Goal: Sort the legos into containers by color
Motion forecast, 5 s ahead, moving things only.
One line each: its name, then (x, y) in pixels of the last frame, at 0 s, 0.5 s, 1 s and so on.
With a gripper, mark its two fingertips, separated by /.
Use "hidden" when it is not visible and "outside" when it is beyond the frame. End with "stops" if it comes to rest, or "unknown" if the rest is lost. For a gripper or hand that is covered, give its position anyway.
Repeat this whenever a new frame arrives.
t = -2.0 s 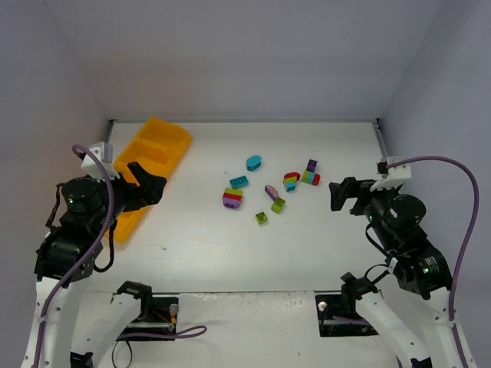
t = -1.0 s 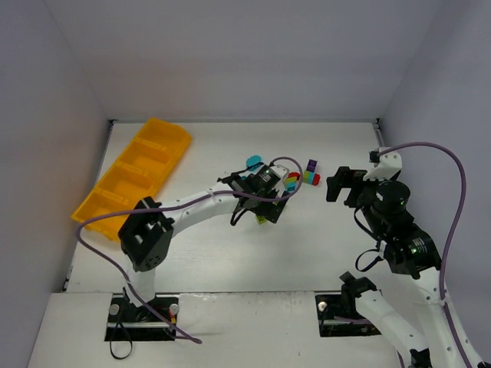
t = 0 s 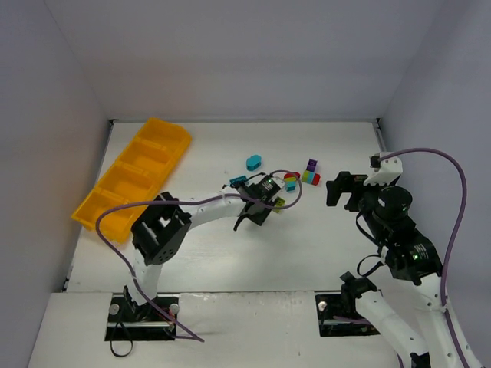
lime green rectangular brick: (278, 205) (278, 205) (278, 205) (278, 205) (278, 205) (278, 205) (268, 204) (253, 202) hidden (113, 203) (121, 217)
robot's left gripper: (252, 216)/(260, 220) (151, 175)/(161, 172) (100, 210)/(107, 204) (99, 213)/(113, 201) (178, 181)/(199, 178) (261, 200)/(280, 206) (273, 204)/(285, 208) (252, 203)/(260, 205) (136, 184)/(144, 180) (103, 206)/(110, 200) (102, 217)/(115, 205)
robot's right gripper: (327, 182)/(361, 182) (319, 182)/(352, 181) (315, 182)/(346, 181) (316, 182)/(348, 181) (317, 185)/(348, 184) (318, 186)/(349, 187) (319, 187)/(350, 189) (318, 188)/(350, 189) (312, 190)/(343, 189) (308, 190)/(339, 188) (308, 190)/(339, 188)

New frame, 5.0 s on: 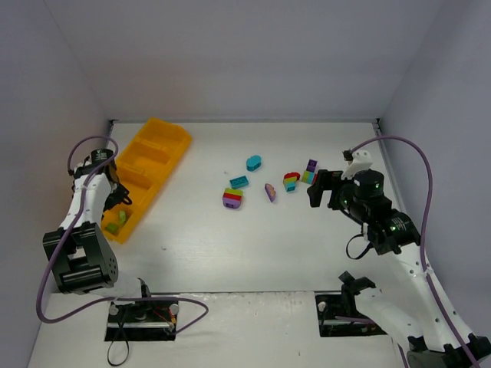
purple curved brick with orange print: (270, 192) (270, 192) (270, 192) hidden hidden hidden (129, 180) (129, 195) stops
robot's left gripper: (100, 218)/(116, 204) (140, 181)/(168, 169) (233, 178)/(261, 176) (258, 186)/(280, 184) (260, 191)/(266, 190) (161, 152)/(167, 148) (119, 181)/(124, 177) (117, 185)/(131, 173) (138, 165)/(163, 151) (134, 180)/(162, 169) (152, 178)/(177, 170)
robot's right gripper: (308, 190)/(339, 188) (308, 190)/(338, 189) (312, 188)/(343, 189) (315, 189)/(346, 191) (315, 189)/(346, 192) (313, 190)/(344, 191) (311, 188)/(342, 188) (309, 182)/(337, 185) (304, 159)/(328, 166) (307, 169)/(319, 173) (300, 170)/(308, 170)

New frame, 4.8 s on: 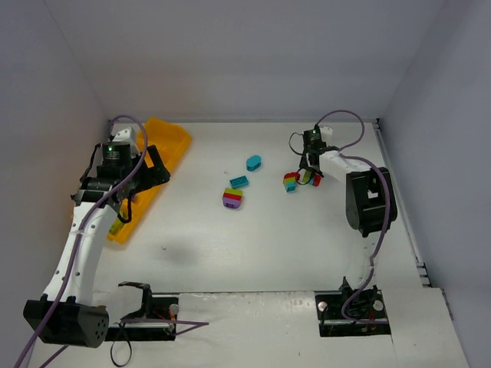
purple brick with blue print: hidden (266, 152) (254, 161) (251, 166) (248, 168) (181, 167) (137, 179) (135, 187) hidden hidden hidden
robot's left gripper: (140, 183)/(167, 174) (172, 171)/(195, 165) (218, 159)/(237, 155) (242, 164)/(260, 159) (249, 161)/(257, 158) (164, 157)/(174, 151) (116, 182)/(125, 175) (112, 179)/(130, 166) (190, 145)/(210, 146) (233, 170)/(248, 179) (234, 176)/(246, 184)
robot's right gripper: (308, 167)/(315, 168) (281, 157)/(290, 155) (254, 170)/(261, 165) (251, 172)/(257, 167) (247, 173)/(260, 164) (250, 176)/(273, 164) (260, 180)/(284, 168) (265, 181)/(290, 170) (268, 181)/(294, 170) (275, 185)/(301, 175) (278, 188)/(304, 179)

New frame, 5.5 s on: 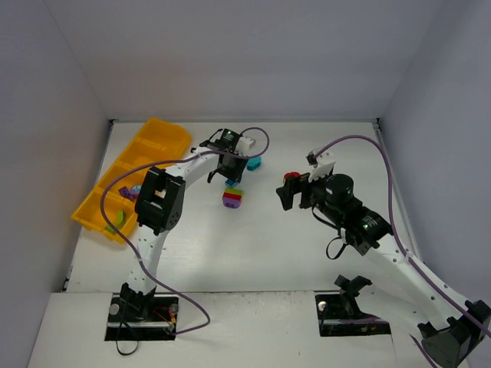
teal rectangular brick: (233, 180) (164, 158) (153, 162) (154, 165) (154, 165) (154, 165) hidden (153, 165) (148, 164) (143, 164) (142, 164)
teal rounded brick: (254, 163) (254, 163) (254, 163) (254, 163) (254, 162) (255, 162) hidden hidden hidden (156, 163) (156, 163)
robot's left gripper: (231, 178)/(237, 181) (151, 147)/(159, 145) (143, 154)/(160, 150) (200, 142)/(215, 145) (240, 155)/(253, 162) (248, 165)/(256, 169) (222, 155)/(230, 157) (150, 152)/(159, 150) (135, 160)/(145, 156) (137, 156)/(152, 151) (195, 174)/(219, 174)
robot's right gripper: (278, 189)/(304, 180) (277, 190)/(304, 180) (278, 190)/(305, 181) (279, 190)/(306, 181) (281, 190)/(308, 180) (281, 190)/(308, 180) (281, 190)/(308, 181) (278, 192)/(305, 183) (274, 194)/(299, 185) (268, 191)/(293, 185) (266, 187)/(291, 183)

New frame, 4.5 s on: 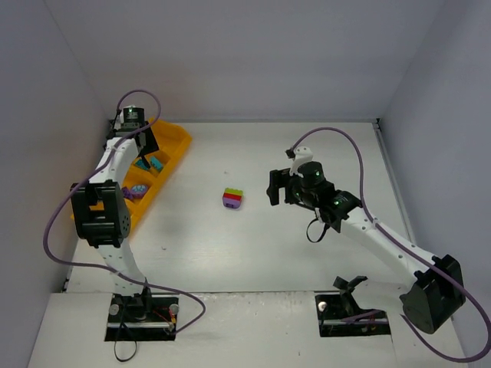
light purple rounded brick: (232, 203) (232, 203) (232, 203) (232, 203) hidden hidden hidden hidden hidden hidden (241, 175)
red and lime brick stack: (233, 195) (233, 195) hidden hidden hidden (240, 184) (242, 181) (240, 178) (242, 178) (244, 178) (245, 169)
robot's left gripper: (137, 156)/(152, 151) (195, 174)/(219, 174) (220, 193)/(243, 197) (223, 198)/(244, 203) (223, 199)/(239, 204) (229, 177)/(242, 188) (232, 175)/(243, 190) (236, 172)/(247, 188) (239, 172)/(249, 188) (240, 172)/(250, 188) (238, 168)/(251, 183)
robot's right gripper: (268, 191)/(293, 185) (266, 187)/(291, 183) (269, 184)/(294, 181) (270, 184)/(295, 181) (272, 183)/(297, 181) (264, 172)/(284, 168) (250, 175)/(266, 170) (243, 179)/(258, 174) (242, 181)/(251, 178) (242, 182)/(248, 180) (246, 176)/(251, 175)

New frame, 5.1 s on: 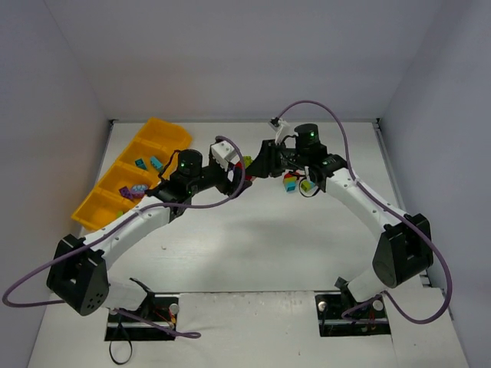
light purple rounded brick: (241, 175) (246, 171) (244, 167) (247, 161) (248, 162) (249, 163) (249, 163) (249, 161) (249, 162) (248, 166) (240, 169)
red and lime brick stack: (245, 166) (252, 163) (250, 159) (253, 152) (254, 154) (255, 154) (255, 154) (256, 153) (256, 154) (254, 157) (261, 157)
robot's left gripper: (234, 165)/(250, 180) (220, 163)/(235, 172) (236, 154)/(244, 163) (242, 153)/(246, 162) (247, 153)/(248, 158) (248, 154)/(248, 158) (247, 153)/(248, 157) (248, 151)/(249, 155) (247, 153)/(248, 157) (246, 155)/(247, 159) (237, 163)/(239, 167)
robot's right gripper: (246, 172)/(251, 171) (252, 169)/(257, 168) (249, 162)/(254, 159) (254, 158)/(256, 154) (254, 160)/(256, 155) (254, 160)/(256, 155) (254, 160)/(256, 155) (254, 161)/(257, 155) (253, 162)/(255, 157) (252, 164)/(255, 159) (260, 164)/(263, 160)

